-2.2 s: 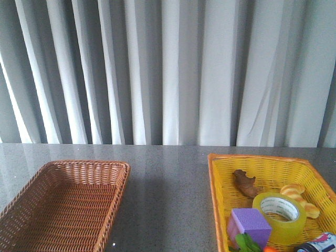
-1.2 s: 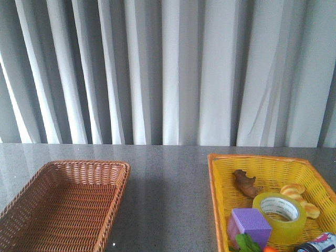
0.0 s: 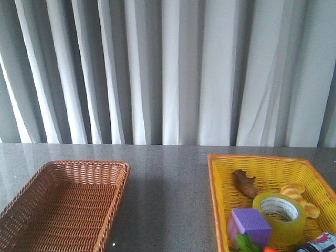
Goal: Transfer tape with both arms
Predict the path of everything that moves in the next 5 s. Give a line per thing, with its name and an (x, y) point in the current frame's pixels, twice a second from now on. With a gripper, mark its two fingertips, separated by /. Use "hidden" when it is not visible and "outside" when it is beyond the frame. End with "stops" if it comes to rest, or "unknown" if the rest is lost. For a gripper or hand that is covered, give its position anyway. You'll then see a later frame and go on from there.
robot's left gripper: outside outside outside outside/(6, 119) outside/(9, 119) outside/(12, 130) outside/(13, 136) stops
robot's right gripper: outside outside outside (328, 159)/outside (328, 161)/outside (292, 177)/(326, 174) (298, 203)/(329, 207) (293, 210)/(318, 213) (287, 214)/(311, 217) (292, 220)/(303, 222) (293, 216)/(303, 217)

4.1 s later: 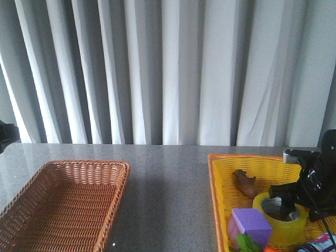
yellow tape roll: (279, 218) (280, 218) (272, 217) (233, 217) (194, 217) (164, 219) (165, 225) stops
robot's left gripper: outside/(13, 136) outside/(13, 136) outside/(13, 136) outside/(13, 136) outside/(14, 138) outside/(14, 139) outside/(14, 140) outside/(15, 143) (13, 149)/(38, 148) (14, 149)/(40, 147) (89, 115)/(110, 115)
robot's right gripper: (287, 215)/(310, 219) (292, 219)/(303, 221) (294, 206)/(304, 208) (236, 150)/(244, 149) (173, 180)/(181, 177) (176, 211)/(184, 207) (167, 210)/(186, 202) (216, 116)/(239, 111) (324, 100)/outside outside outside

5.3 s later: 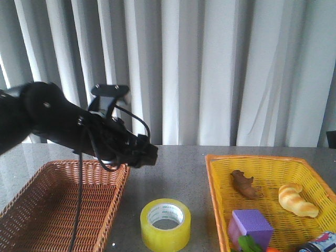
yellow tape roll: (165, 225) (165, 225) (165, 225) (158, 199) (149, 167) (114, 145) (55, 172) (63, 210) (63, 215) stops
robot's left gripper: (135, 156)/(154, 160) (151, 203)/(169, 209) (142, 216)/(161, 221) (147, 219)/(154, 221) (150, 182)/(157, 184) (85, 130)/(94, 131) (35, 172)/(44, 172) (44, 207)/(52, 207) (45, 211)/(55, 211) (43, 179)/(62, 179) outside

